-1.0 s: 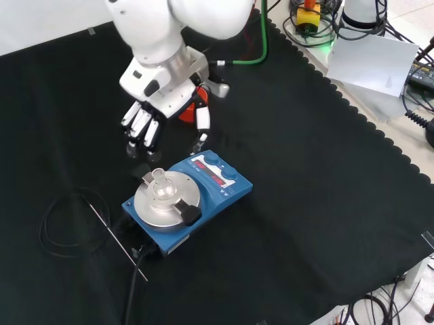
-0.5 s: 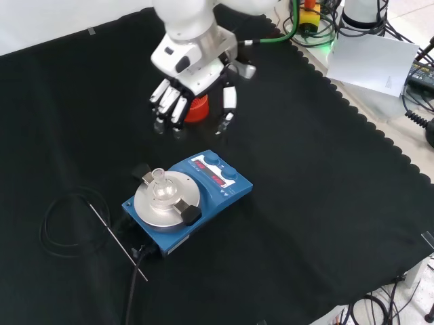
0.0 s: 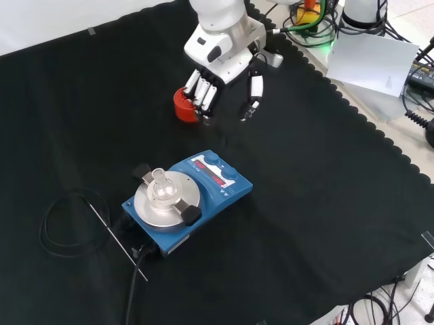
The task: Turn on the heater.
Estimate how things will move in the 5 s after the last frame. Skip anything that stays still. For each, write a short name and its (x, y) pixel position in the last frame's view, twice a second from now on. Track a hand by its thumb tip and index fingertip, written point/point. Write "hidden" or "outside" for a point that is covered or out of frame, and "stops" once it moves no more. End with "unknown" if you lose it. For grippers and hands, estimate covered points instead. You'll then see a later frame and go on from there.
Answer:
white and black robot hand: (243, 119)/(207, 122) (254, 114)/(226, 120) (261, 126)/(233, 138) (267, 139)/(242, 159) (265, 141)/(239, 162) (258, 142)/(230, 165) (253, 144)/(224, 167) stops

